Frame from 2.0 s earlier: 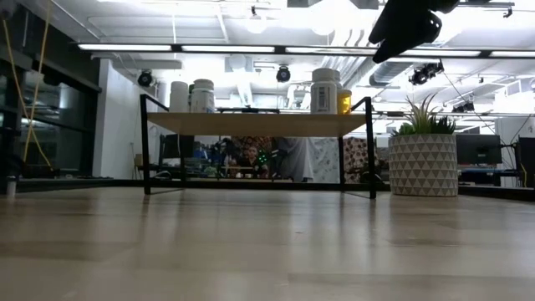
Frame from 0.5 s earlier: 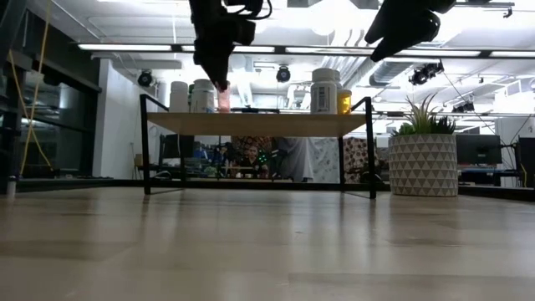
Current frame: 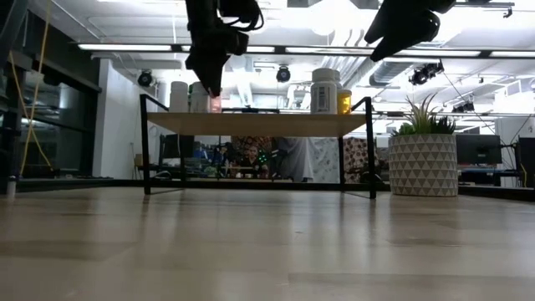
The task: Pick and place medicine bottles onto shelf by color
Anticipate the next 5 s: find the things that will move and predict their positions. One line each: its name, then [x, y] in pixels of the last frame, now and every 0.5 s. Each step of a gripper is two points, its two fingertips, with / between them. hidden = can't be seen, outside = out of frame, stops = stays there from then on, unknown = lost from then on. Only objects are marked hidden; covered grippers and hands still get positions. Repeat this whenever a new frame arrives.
robot's left gripper: [213, 97]/[216, 96] [214, 98]/[217, 96] [217, 98]/[223, 95] [231, 71]/[240, 64] outside outside stops
robot's right gripper: [368, 44]/[373, 60] [368, 43]/[373, 60] [367, 43]/[372, 60] [367, 43]/[372, 60] [365, 40]/[370, 58] [362, 36]/[368, 56] [459, 17]/[457, 62] outside outside outside outside

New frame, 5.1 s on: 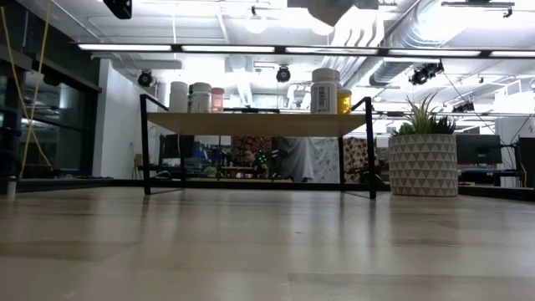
white bottle with blue label: [333, 4] [282, 61] [283, 82] [283, 95] stops
robot's left gripper: outside outside outside outside outside outside [157, 2]/outside outside outside outside outside
robot's right gripper: outside [286, 46]/[292, 50] [287, 81]/[296, 84] [290, 79]/[298, 82] [304, 20]/[305, 30] [392, 25]/[390, 37] outside/[368, 7] outside/[368, 9] outside/[368, 10] outside/[370, 14] outside/[370, 16]

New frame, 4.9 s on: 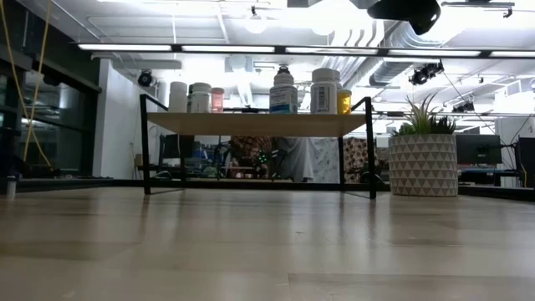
small clear white-capped bottle: hidden [206, 55] [230, 84] [242, 100] stops
robot's left gripper: outside [186, 42]/[179, 39] [231, 88]/[230, 86] [239, 100]/[239, 99] [239, 94]/[240, 94] [243, 6]/outside outside [132, 9]/[131, 8] [130, 37]/[130, 37] stops
robot's right gripper: outside/[370, 14] outside/[370, 17] outside/[370, 18] outside/[370, 18] outside/[370, 18] outside/[370, 18] outside/[369, 16] outside/[363, 11] [398, 17]/[397, 19] [410, 26]/[410, 26] [433, 48]/[433, 48]

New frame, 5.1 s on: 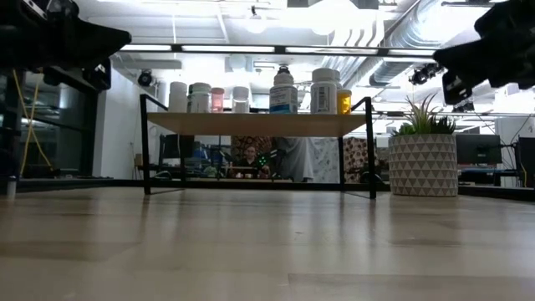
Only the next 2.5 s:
robot's left gripper: [129, 36]/[129, 36] [128, 57]/[128, 57] [123, 53]/[123, 53] stops
robot's right gripper: [433, 57]/[433, 57] [429, 76]/[429, 76] stops

